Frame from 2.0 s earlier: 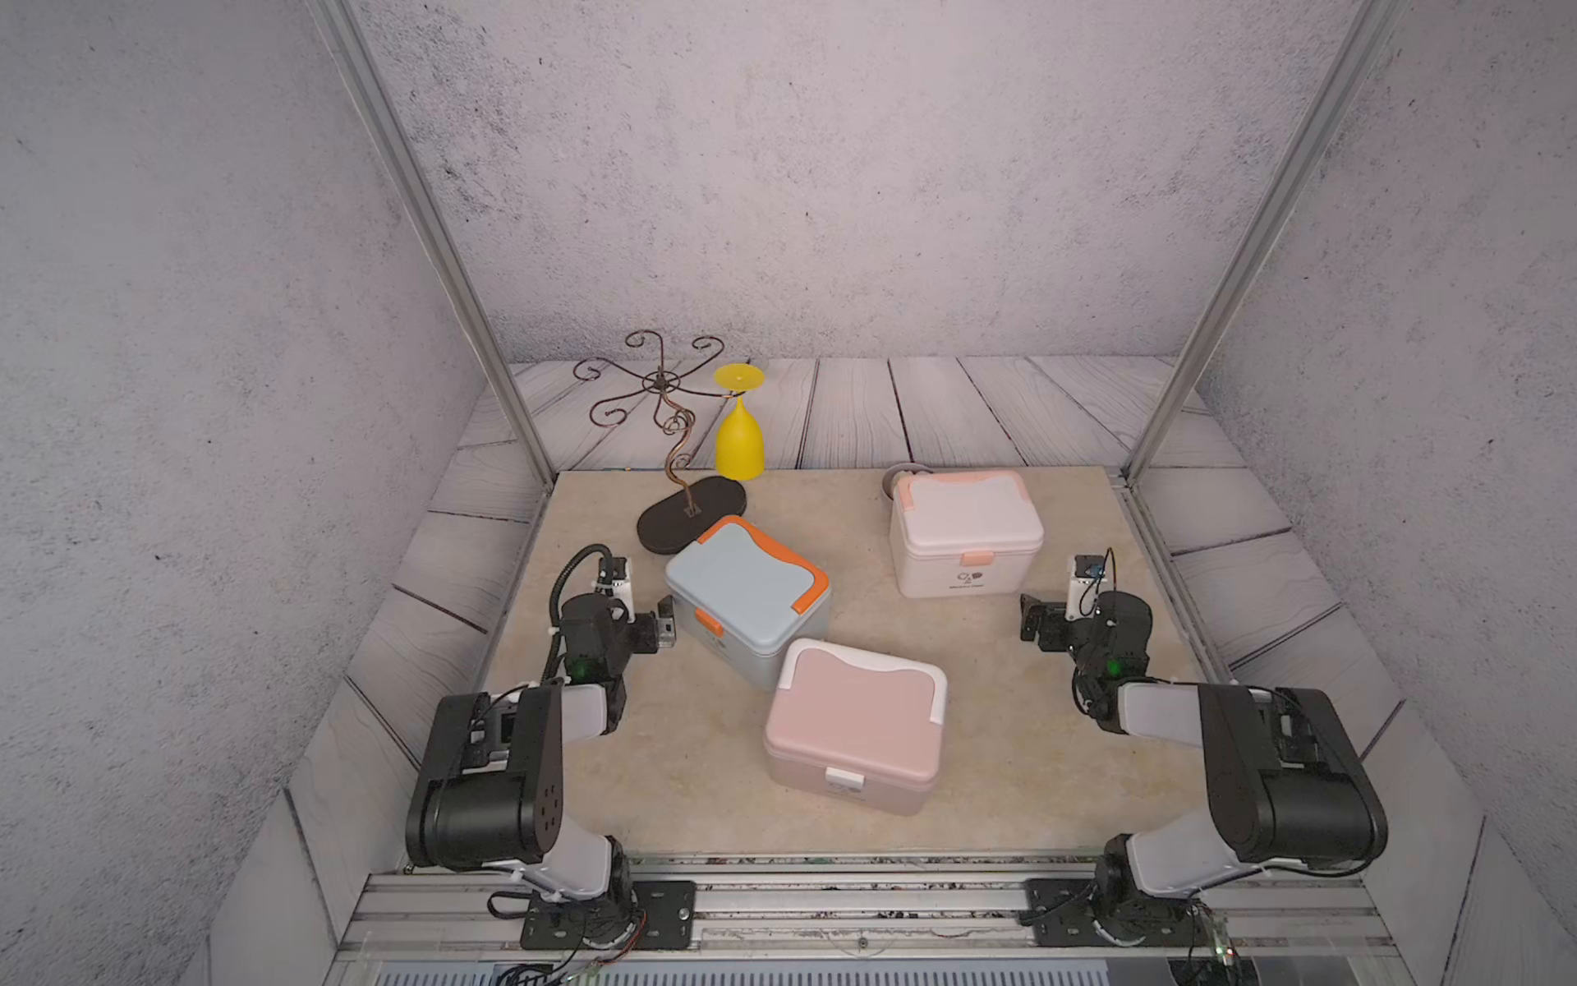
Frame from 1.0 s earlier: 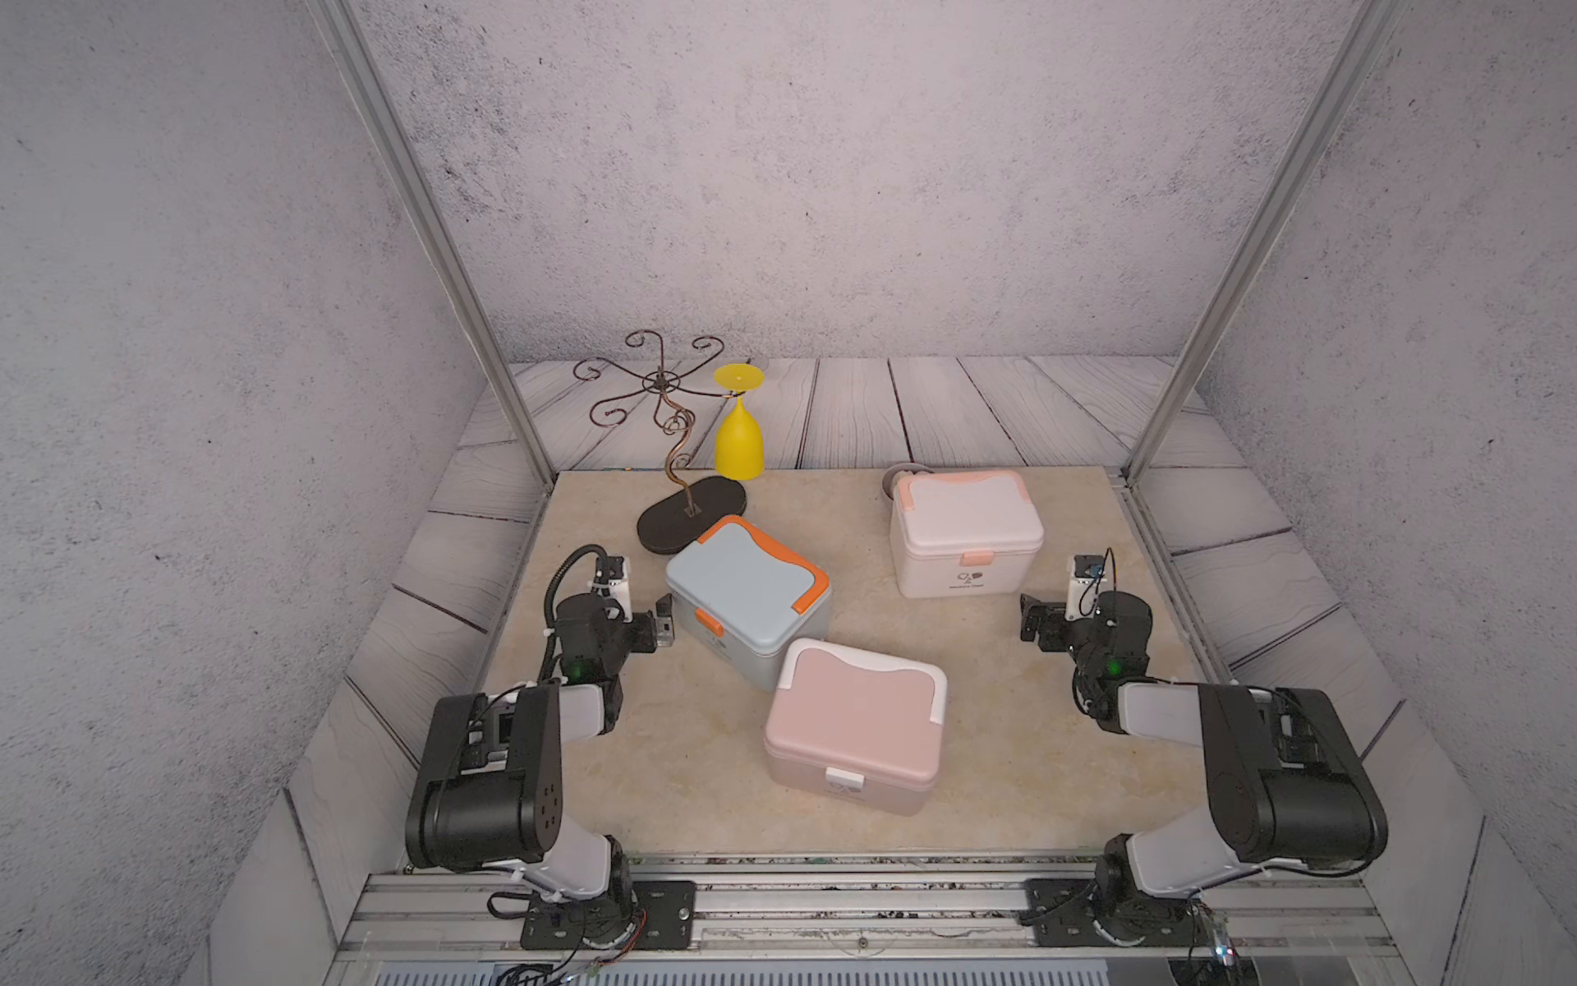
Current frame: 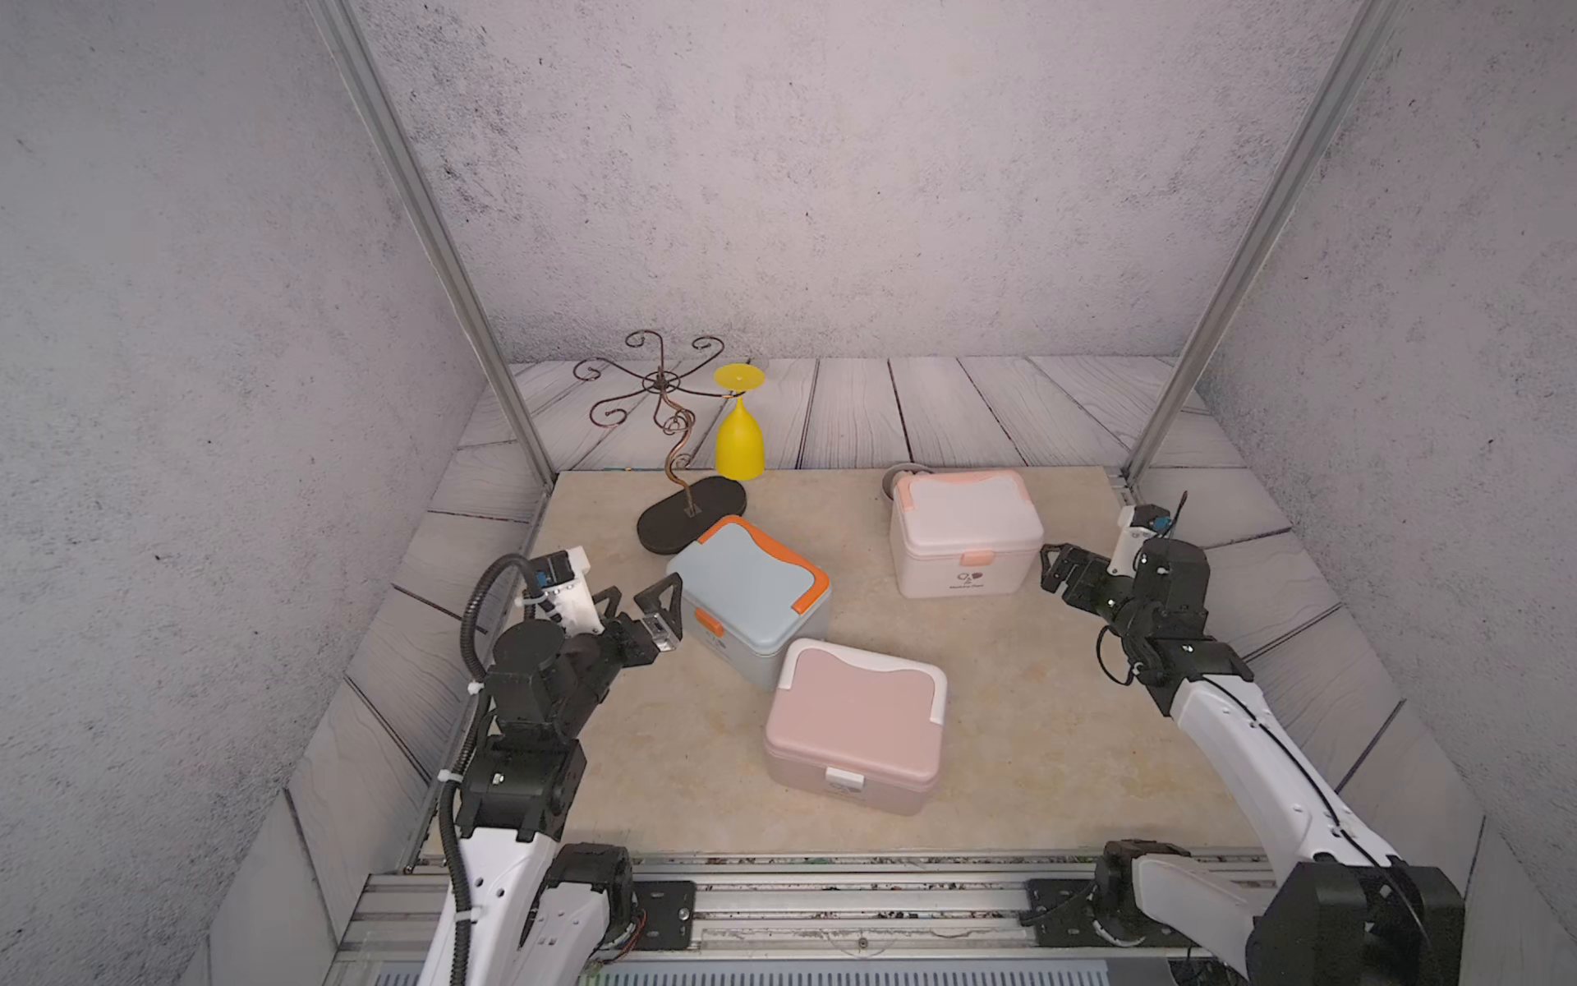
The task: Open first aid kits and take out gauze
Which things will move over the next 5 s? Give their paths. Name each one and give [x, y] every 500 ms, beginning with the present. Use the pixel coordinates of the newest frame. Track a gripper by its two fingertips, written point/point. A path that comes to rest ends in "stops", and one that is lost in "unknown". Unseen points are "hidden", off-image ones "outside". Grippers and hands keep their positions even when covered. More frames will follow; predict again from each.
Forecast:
pink first aid box with white handle: [855, 725] [857, 723] [859, 721] [873, 693] [876, 673] [887, 667] [898, 666] [905, 664] [902, 663] stops
blue first aid box with orange handle: [747, 601] [747, 601] [747, 601] [745, 599] [735, 588] [732, 584] [728, 582] [721, 578] stops
robot's left gripper: [619, 591]/[677, 577] [708, 725]/[744, 690] [780, 786]/[826, 753] [811, 717]/[854, 684] [812, 651]/[853, 624] [822, 675]/[857, 648] [848, 664]/[875, 635] [852, 663]/[870, 637] [844, 660]/[855, 637] [841, 661]/[850, 641] [832, 667]/[845, 646]
robot's right gripper: [1043, 549]/[1099, 570] [972, 567]/[1006, 589] [926, 601]/[958, 614] [909, 649]/[939, 656] [898, 680]/[929, 686] [907, 636]/[953, 641] [924, 647]/[958, 652] [928, 644]/[963, 648] [917, 633]/[949, 636] [916, 630]/[946, 632] [910, 628]/[937, 630]

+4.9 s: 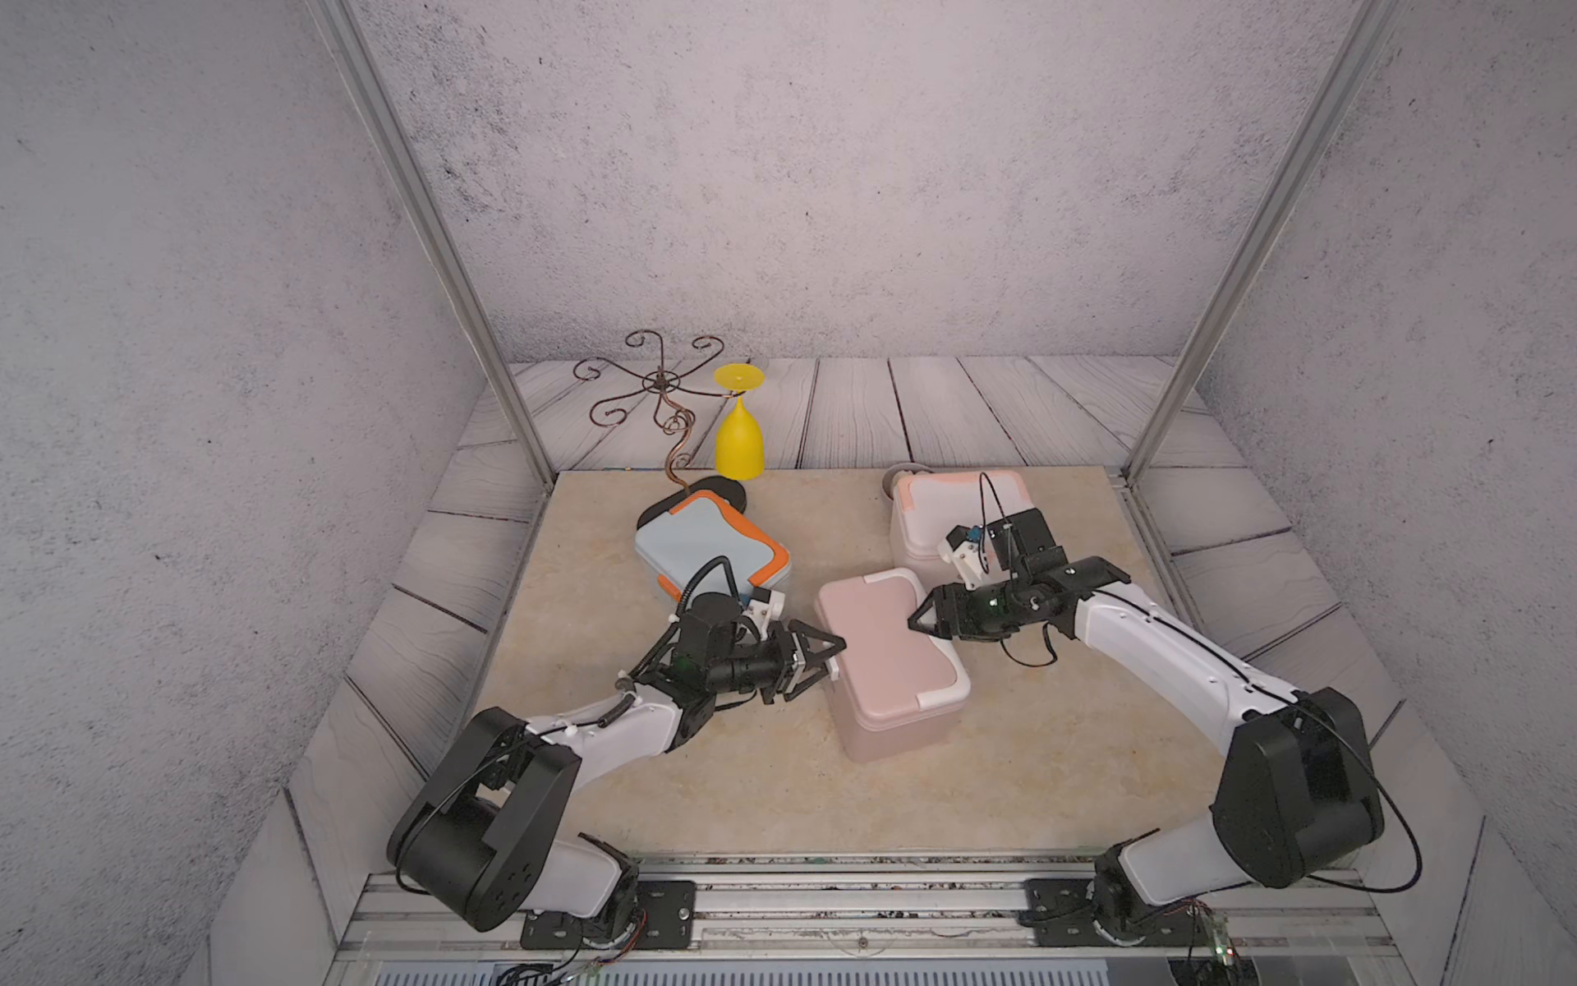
robot's left gripper: [833, 666]/[845, 645] [828, 669]/[843, 649] [822, 679]/[841, 659] [795, 695]/[823, 673] [768, 714]/[797, 691] [761, 670]/[794, 648] [793, 671]/[828, 646] [815, 671]/[848, 646] [820, 668]/[853, 644] [828, 662]/[858, 636] [850, 651]/[876, 623]
robot's right gripper: [910, 628]/[938, 630] [907, 631]/[936, 631] [900, 630]/[928, 629] [893, 632]/[922, 630] [893, 630]/[921, 628] [905, 650]/[945, 646] [914, 697]/[945, 696] [927, 675]/[957, 675] [922, 673]/[951, 674] [919, 674]/[950, 676] [941, 639]/[973, 656]

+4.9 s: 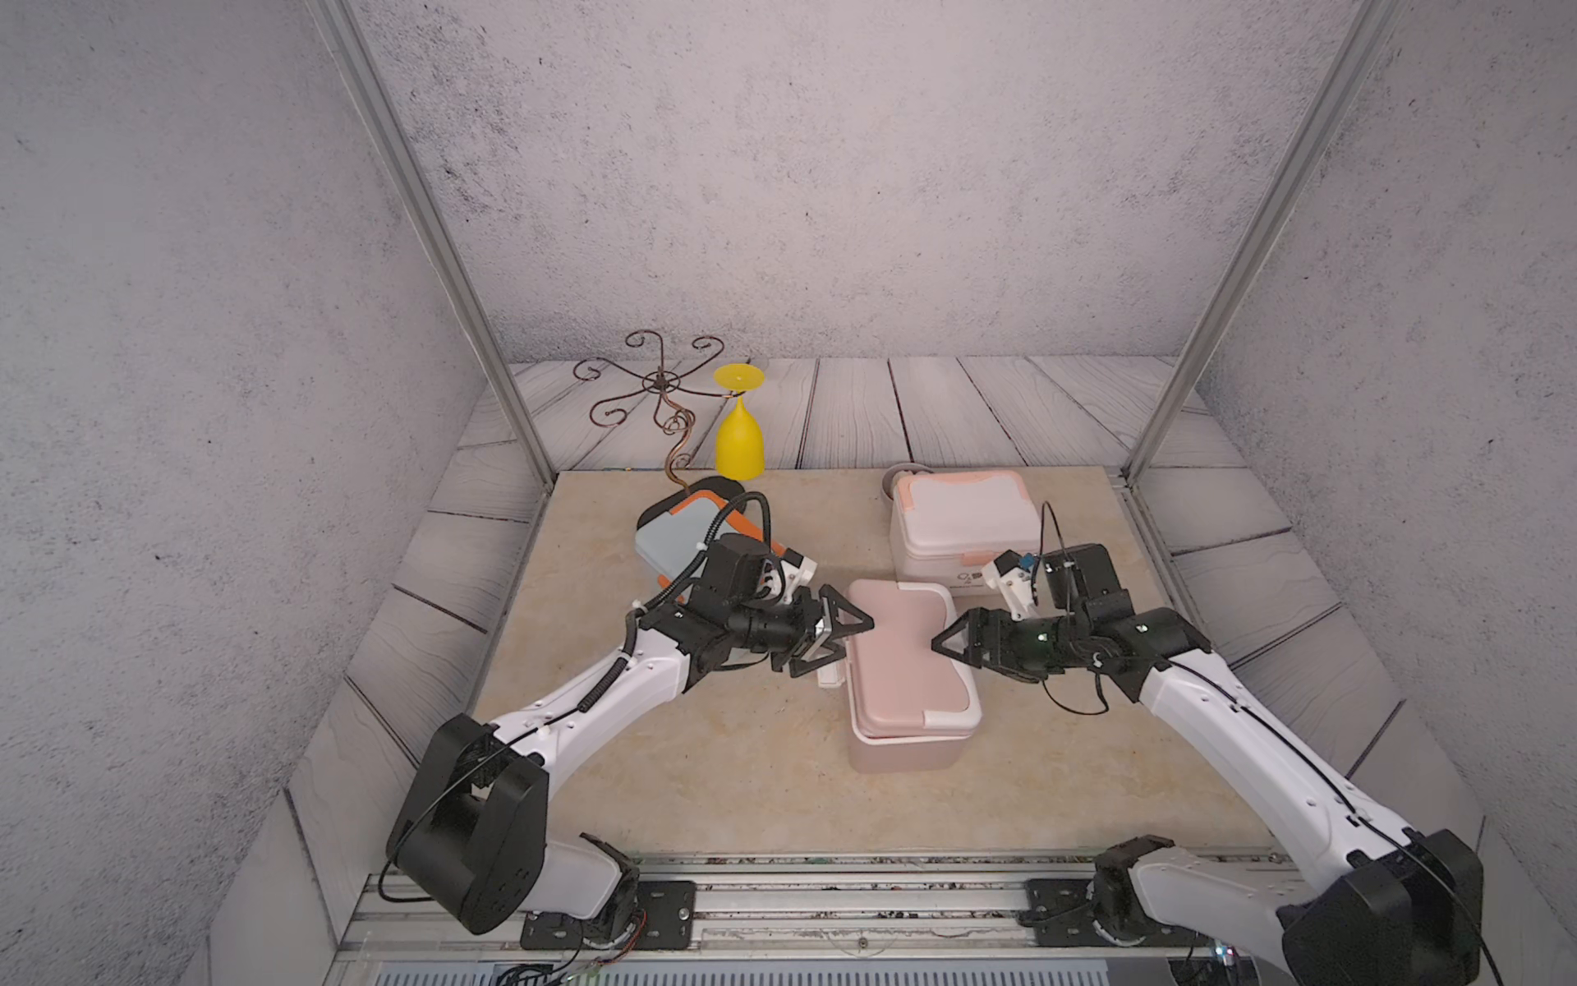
pink first aid box with white handle: [912, 673] [924, 667] [934, 662] [940, 661] stops
white gauze packet: hidden [944, 695] [948, 693] [951, 693] [951, 693] [951, 693] [951, 693] [951, 693] [951, 693] [951, 695] [905, 666]
robot's left gripper: [847, 651]/[873, 624] [873, 631]/[898, 602] [919, 603]/[946, 575] [970, 592]/[1002, 566] [1018, 601]/[1054, 578] [1007, 621]/[1049, 605] [941, 612]/[990, 601] [876, 644]/[923, 649] [910, 683]/[948, 691] [928, 699]/[944, 702] [937, 697]/[938, 697]
robot's right gripper: [934, 644]/[971, 657] [959, 632]/[978, 653] [988, 631]/[1000, 651] [1015, 639]/[1024, 654] [1022, 633]/[1031, 648] [1026, 627]/[1036, 642] stops

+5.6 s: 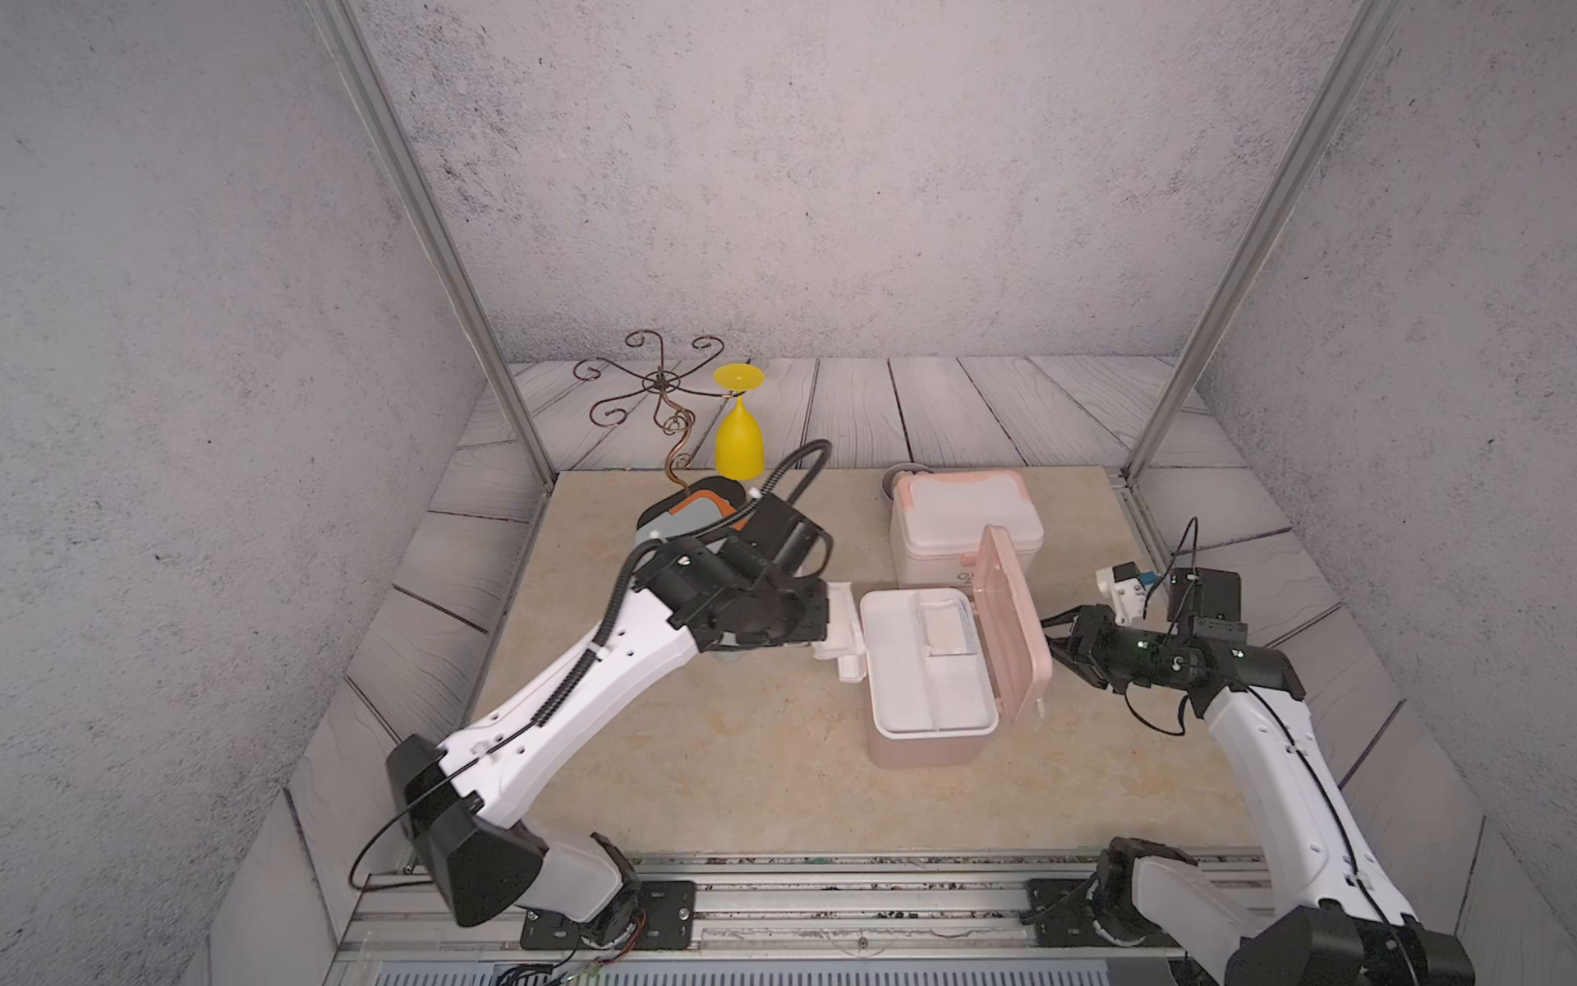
white gauze packet: [835, 621] [648, 609] [596, 627] [590, 631] stops
white gauze packet: [944, 629] [944, 629] [944, 629] [944, 629] [944, 629] [944, 629] [944, 629] [943, 627] [942, 625] [913, 621] [776, 616]
robot's left gripper: [815, 625]/[816, 625] [619, 607]/[621, 606] [581, 638]/[581, 637] [556, 653]/[571, 635] [559, 630]/[596, 594] [735, 601]/[778, 586] [874, 604]/[907, 602] [910, 623]/[934, 623] [923, 626]/[924, 626] [915, 587]/[916, 587] [734, 608]/[735, 608]

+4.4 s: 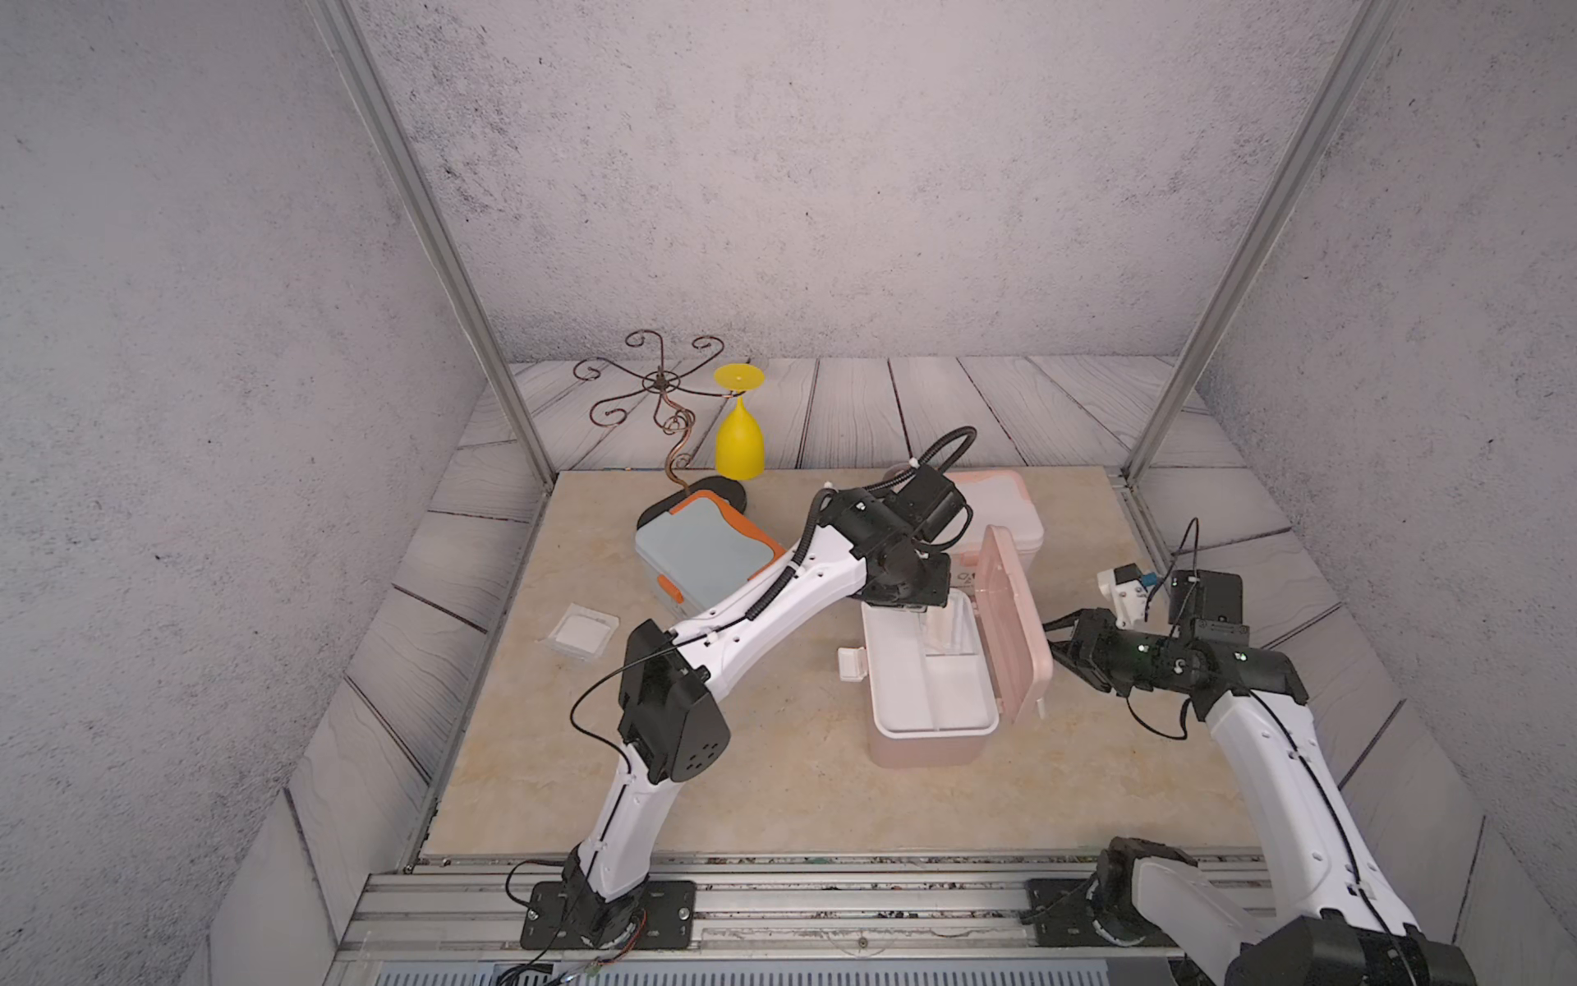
white gauze packet: [941, 624] [798, 609] [687, 643] [615, 674] [610, 695] [616, 709] stops
robot's left gripper: [922, 600]/[924, 601] [774, 604]/[775, 603] [628, 647]/[629, 647] [582, 684]/[582, 683] [580, 719]/[580, 719] [584, 732]/[592, 717] [578, 712]/[615, 664] [686, 647]/[727, 617] [739, 641]/[776, 616] [770, 643]/[806, 620] [883, 636]/[920, 624]
robot's right gripper: [1033, 633]/[1048, 648] [1033, 633]/[1048, 648] [1033, 635]/[1049, 651] [1033, 636]/[1049, 652] [1033, 636]/[1049, 652] [1033, 636]/[1049, 652] [1034, 634]/[1049, 650] [1034, 617]/[1042, 626] [992, 611]/[997, 614] [975, 619]/[978, 622] [974, 631]/[986, 638]

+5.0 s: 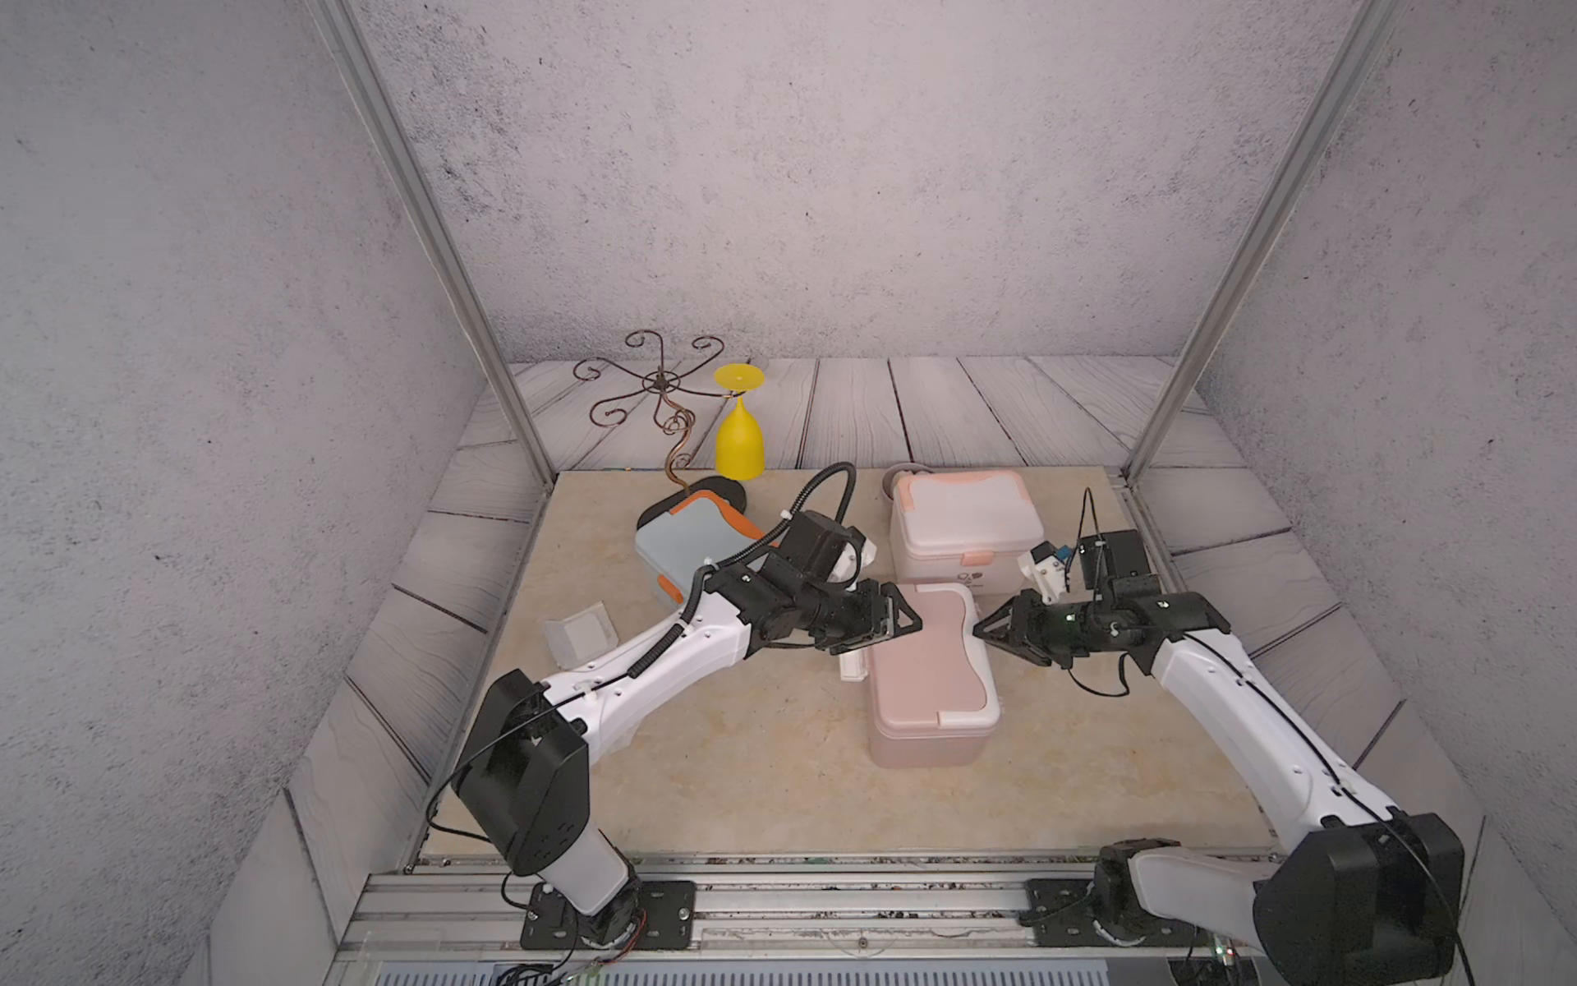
pink first aid box with white handle: [931, 673] [935, 673] [938, 673] [939, 673] [941, 673] [941, 673] [943, 673] [944, 673] [971, 670] stops
robot's left gripper: [883, 636]/[920, 624] [861, 647]/[909, 630] [872, 654]/[918, 635] [873, 651]/[920, 633] [872, 661]/[920, 643] [876, 661]/[922, 643] [877, 662]/[925, 645] [880, 662]/[929, 646] [915, 644]/[958, 623] [919, 627]/[963, 605] [901, 655]/[949, 635]
robot's right gripper: [974, 631]/[986, 638] [970, 630]/[996, 645] [966, 630]/[990, 645] [966, 630]/[990, 645] [969, 633]/[997, 649] [968, 633]/[996, 649] [968, 632]/[996, 649] [969, 631]/[997, 648] [982, 609]/[1009, 631] [1048, 608]/[1069, 631] [1034, 673]/[1037, 677]

